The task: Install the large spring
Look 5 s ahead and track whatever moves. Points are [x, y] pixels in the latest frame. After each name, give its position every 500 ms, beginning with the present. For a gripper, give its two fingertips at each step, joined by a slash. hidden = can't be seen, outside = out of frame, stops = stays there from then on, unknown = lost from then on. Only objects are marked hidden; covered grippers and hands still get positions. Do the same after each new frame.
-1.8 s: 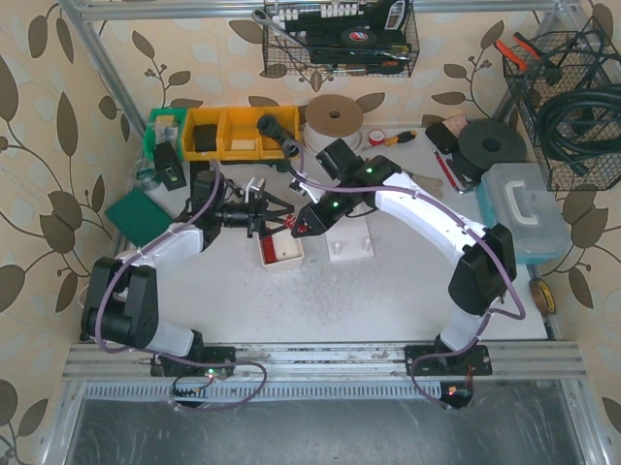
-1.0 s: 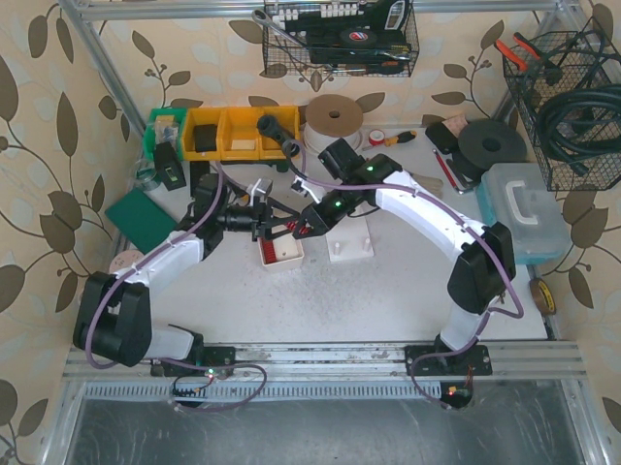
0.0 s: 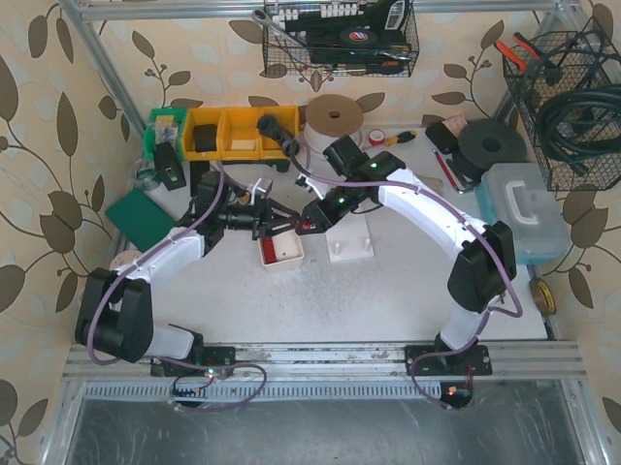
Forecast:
red coil spring: [305, 225] [304, 210] [308, 183] [319, 185] [323, 187] stops
robot's left gripper: [297, 223]/[299, 217] [298, 211]/[299, 204] [303, 184]/[302, 176] [314, 185]/[313, 177] [319, 187]/[317, 179] stops
robot's right gripper: [297, 231]/[306, 224] [305, 218]/[320, 207] [322, 197]/[335, 186] [331, 190]/[342, 185] [315, 198]/[324, 193] [321, 195]/[331, 191] stops

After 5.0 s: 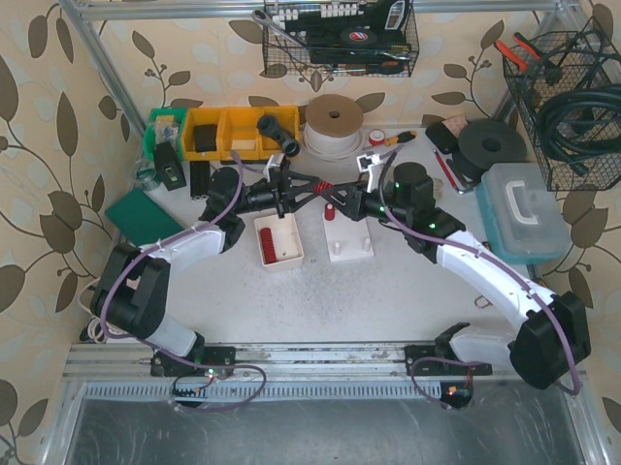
red coil spring: [323, 187] [333, 196] [350, 194] [353, 190] hidden [360, 185] [360, 193] [360, 195] [360, 197] [360, 200] [359, 205]
robot's left gripper: [320, 190]/[319, 181] [293, 190]/[302, 173] [267, 210]/[285, 202] [251, 214]/[275, 207] [255, 232]/[282, 230] stops
robot's right gripper: [324, 192]/[329, 190] [337, 203]/[344, 201] [348, 196]/[357, 193] [351, 195]/[360, 192] [357, 193]/[366, 190] [360, 185]/[369, 182] [360, 197]/[369, 194] [360, 199]/[367, 196] [358, 198]/[366, 195] [359, 201]/[366, 197] [357, 205]/[364, 202]

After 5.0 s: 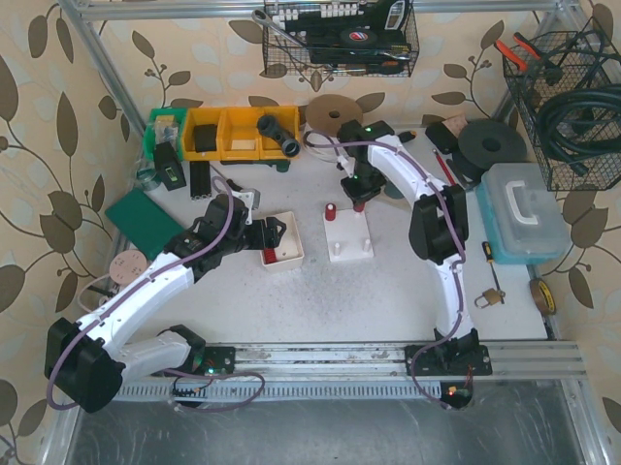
robot's left gripper: [257, 228]/[284, 227] [257, 228]/[284, 227] [252, 233]/[280, 231] [257, 228]/[281, 226] [269, 237]/[281, 236] [267, 238]/[283, 237] [273, 237]/[288, 235] [266, 236]/[282, 234] [266, 248]/[281, 244] [271, 256]/[287, 252] [274, 255]/[284, 252]
robot's right gripper: [357, 205]/[364, 202] [353, 211]/[364, 206] [347, 186]/[367, 180] [369, 187]/[392, 184] [364, 195]/[375, 194] stops

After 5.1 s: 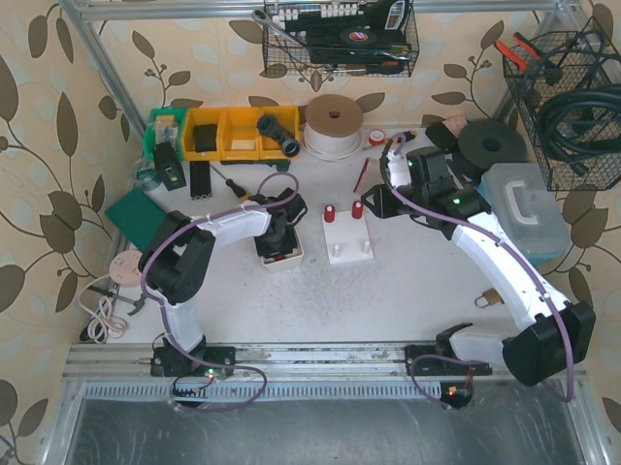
red coil spring: [278, 256] [281, 245] [264, 224] [283, 216] [294, 216] [296, 225] [298, 219] stops
robot's left gripper: [274, 254]/[284, 252] [276, 239]/[286, 237] [258, 222]/[268, 216] [281, 215]/[287, 206] [292, 213]/[298, 204] [297, 227]/[301, 216] [296, 219]/[299, 208] stops
robot's right gripper: [362, 199]/[373, 197] [355, 197]/[366, 194] [330, 224]/[340, 214] [300, 250]/[308, 234] [304, 236]/[312, 223] [304, 230]/[314, 215] [299, 236]/[310, 220] [297, 237]/[308, 221] [302, 230]/[314, 214] [305, 230]/[318, 214] [300, 236]/[313, 217]

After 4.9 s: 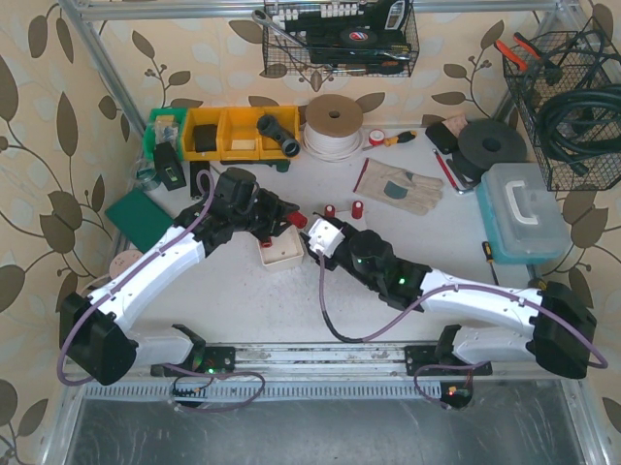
red coil spring: [297, 219] [297, 219] [296, 219] [296, 218] [297, 218] [306, 217] [361, 209] [370, 242] [369, 238] [366, 239] [363, 240]
robot's left gripper: [294, 219]/[297, 208] [294, 219]/[297, 208] [294, 219]/[297, 208] [294, 219]/[298, 209] [294, 219]/[298, 209] [289, 227]/[299, 202] [266, 215]/[287, 197] [257, 234]/[280, 231] stops
robot's right gripper: [302, 233]/[315, 215] [295, 233]/[307, 215] [294, 231]/[304, 216] [294, 225]/[300, 216] [294, 225]/[300, 216] [304, 227]/[310, 218] [361, 206]/[370, 200] [369, 243]/[377, 239] [367, 235]/[375, 231] [364, 235]/[372, 231] [358, 237]/[367, 233]

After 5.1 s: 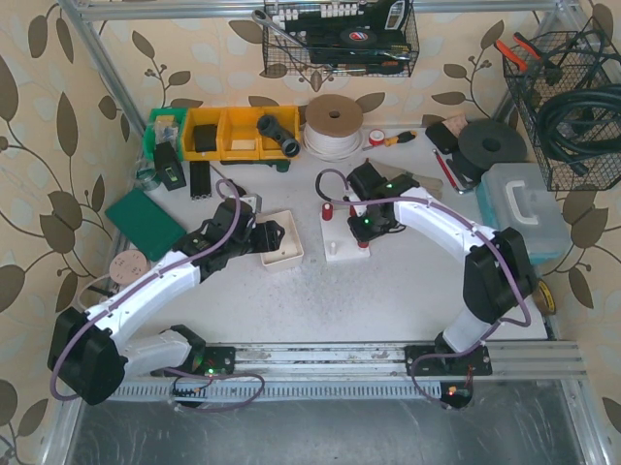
robot's right gripper: [358, 237]/[367, 233] [353, 221]/[369, 215] [350, 234]/[365, 230] [349, 224]/[380, 222] [360, 224]/[393, 227] [357, 224]/[390, 227] stops

